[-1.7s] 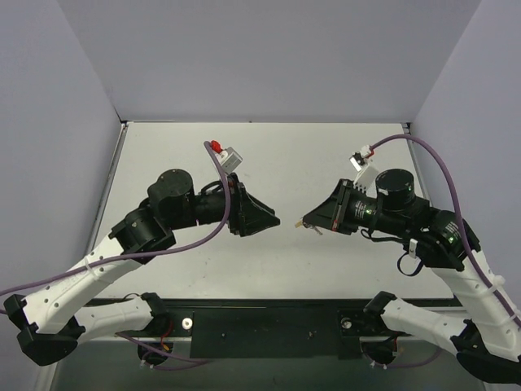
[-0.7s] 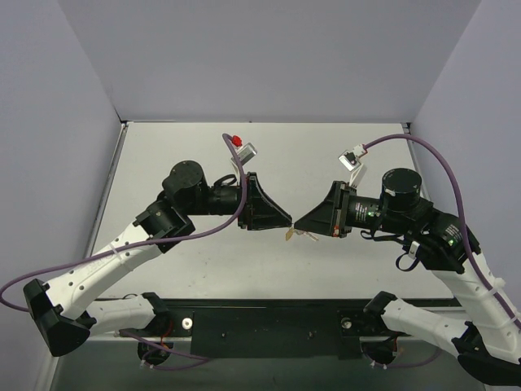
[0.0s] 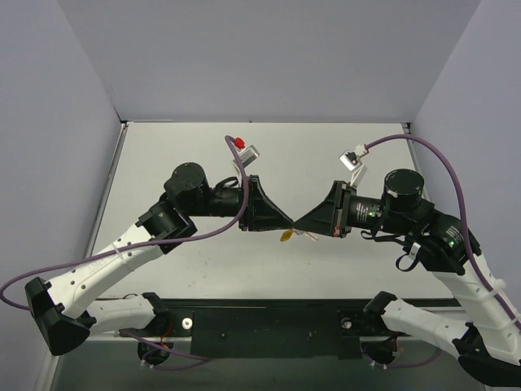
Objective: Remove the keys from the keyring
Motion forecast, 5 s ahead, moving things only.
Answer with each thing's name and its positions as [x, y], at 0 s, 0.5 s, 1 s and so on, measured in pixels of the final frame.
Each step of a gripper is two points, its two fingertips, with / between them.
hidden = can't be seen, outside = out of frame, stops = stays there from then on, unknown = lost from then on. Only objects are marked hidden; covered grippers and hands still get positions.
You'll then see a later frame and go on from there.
yellow key tag with ring: [287, 235] [296, 228] [306, 216] [306, 212] [305, 211] [298, 225] [293, 232] [289, 236] [288, 238] [292, 233] [295, 220]
small silver key: [305, 234] [314, 227] [321, 214] [321, 213] [320, 212] [313, 224] [309, 230] [307, 234] [306, 236] [308, 231] [312, 221]
robot's left gripper: [292, 223]/[293, 224] [297, 218]/[297, 218] [309, 204]/[309, 204] [306, 195]/[306, 195] [291, 197]/[305, 199] [279, 198]/[290, 205] [287, 218]/[291, 225] [289, 223]/[291, 228] [291, 223]/[292, 224] [293, 219]/[293, 219] [297, 206]/[297, 206]
robot's right gripper: [295, 222]/[295, 222] [300, 215]/[300, 215] [312, 201]/[312, 201] [309, 193]/[309, 193] [312, 198]/[312, 198] [303, 213]/[303, 213] [297, 223]/[297, 223] [296, 223]/[296, 223] [294, 224]/[294, 224] [297, 219]/[297, 219] [301, 207]/[301, 207]

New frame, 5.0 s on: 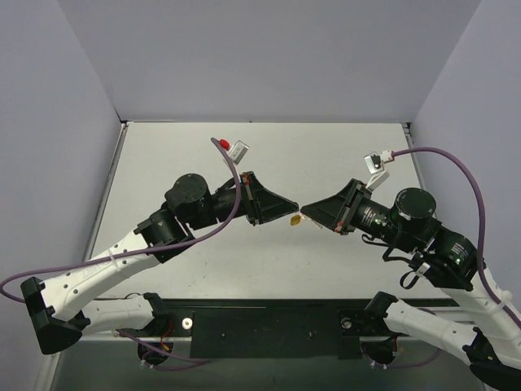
yellow key tag with ring: [296, 219] [291, 224] [287, 228] [287, 231] [288, 227] [294, 218] [294, 214] [291, 218] [281, 232] [279, 234] [285, 237]
small silver key: [312, 221] [307, 225] [303, 227] [303, 228] [304, 225] [308, 215] [308, 211] [305, 216] [294, 228] stops
robot's left gripper: [297, 206]/[297, 206] [282, 199]/[289, 202] [286, 210]/[288, 214] [289, 218]/[290, 219] [290, 216]/[290, 216] [296, 205]/[296, 205] [297, 200]/[297, 200] [283, 202]/[292, 204] [278, 209]/[280, 215] [280, 217]/[280, 223] [281, 222]/[281, 223]
robot's right gripper: [301, 207]/[301, 207] [298, 209]/[298, 209] [292, 216]/[292, 216] [292, 215]/[292, 215] [292, 213]/[292, 213] [298, 202]/[298, 202] [300, 198]/[300, 198] [298, 202]/[298, 202] [285, 217]/[285, 217] stops

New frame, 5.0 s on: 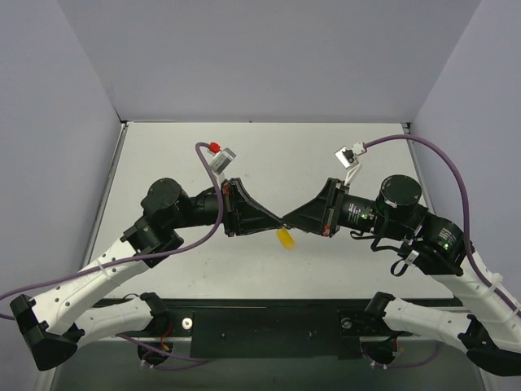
yellow key tag with ring: [285, 238] [284, 223] [285, 218] [287, 218] [286, 220] [286, 227] [285, 235] [280, 237] [284, 234] [283, 234] [278, 238]
small silver key: [291, 226] [293, 216] [296, 213] [297, 213] [297, 214] [297, 220] [297, 228] [292, 229] stops
robot's left gripper: [281, 222]/[281, 223] [283, 210]/[283, 210] [287, 204]/[287, 204] [286, 205]/[286, 205] [285, 207]/[285, 207] [270, 208]/[286, 207] [270, 197]/[276, 204] [281, 222]/[280, 231] [283, 223]/[281, 233] [277, 215]/[278, 229] [282, 217]/[283, 225]
robot's right gripper: [282, 217]/[282, 217] [287, 207]/[287, 207] [291, 201]/[291, 201] [290, 203]/[290, 203] [291, 204]/[291, 204] [294, 207]/[294, 207] [290, 218]/[290, 218] [284, 221]/[284, 221] stops

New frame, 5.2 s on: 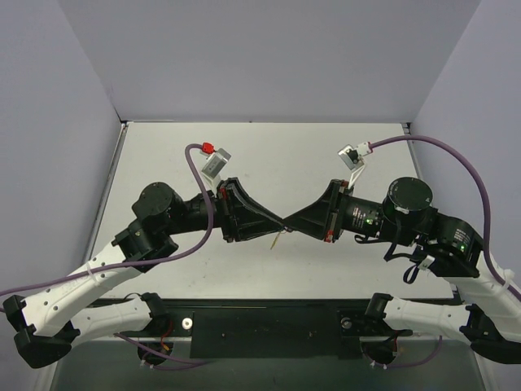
yellow key tag with ring: [276, 239] [280, 234] [280, 222] [281, 217] [273, 220] [259, 211] [245, 207] [225, 214] [222, 217] [219, 242] hidden
small silver key: [291, 229] [292, 225] [293, 215] [291, 211] [282, 213] [274, 221] [278, 226] [305, 229] hidden hidden [293, 220]
robot's left gripper: [283, 221]/[282, 224] [283, 221]/[283, 221] [283, 205]/[283, 205] [280, 204]/[280, 204] [270, 207]/[270, 207] [253, 199]/[253, 199] [241, 196]/[241, 196] [214, 200]/[214, 200] [218, 211]/[218, 211] [214, 230]/[214, 230] [214, 227]/[214, 227]
robot's right gripper: [283, 219]/[283, 219] [284, 218]/[284, 218] [287, 204]/[287, 204] [284, 202]/[284, 202] [277, 204]/[277, 204] [268, 213]/[268, 213] [271, 217]/[271, 217] [306, 221]/[306, 221] [305, 223]/[305, 223] [302, 215]/[302, 215] [295, 216]/[298, 215]

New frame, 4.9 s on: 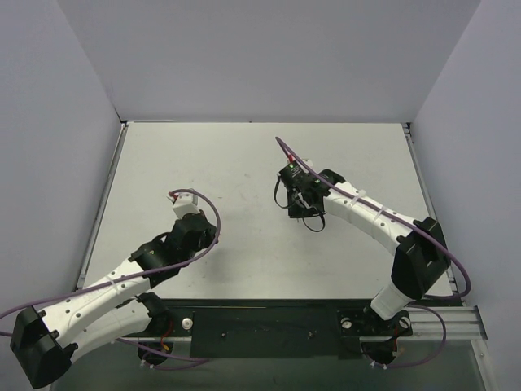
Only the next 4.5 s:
yellow key tag with ring: hidden [217, 233] [216, 229] [209, 221] [189, 214] [191, 220] [200, 238] [202, 243] stops
small silver key: [296, 218] [274, 232] [268, 235] stops
robot's left gripper: [214, 227]/[214, 227] [213, 226]/[213, 226] [214, 219]/[214, 219] [207, 212]/[207, 212] [182, 200]/[182, 200] [175, 203]/[192, 201] [169, 194]/[195, 190] [151, 219]/[177, 214] [148, 228]/[173, 223] [147, 229]/[172, 224]
robot's right gripper: [296, 215]/[297, 215] [291, 220]/[307, 220] [300, 236]/[317, 234] [309, 253]/[329, 252] [303, 256]/[330, 254] [301, 255]/[328, 253] [299, 253]/[327, 252] [305, 246]/[334, 247] [320, 212]/[349, 217] [335, 227]/[360, 235]

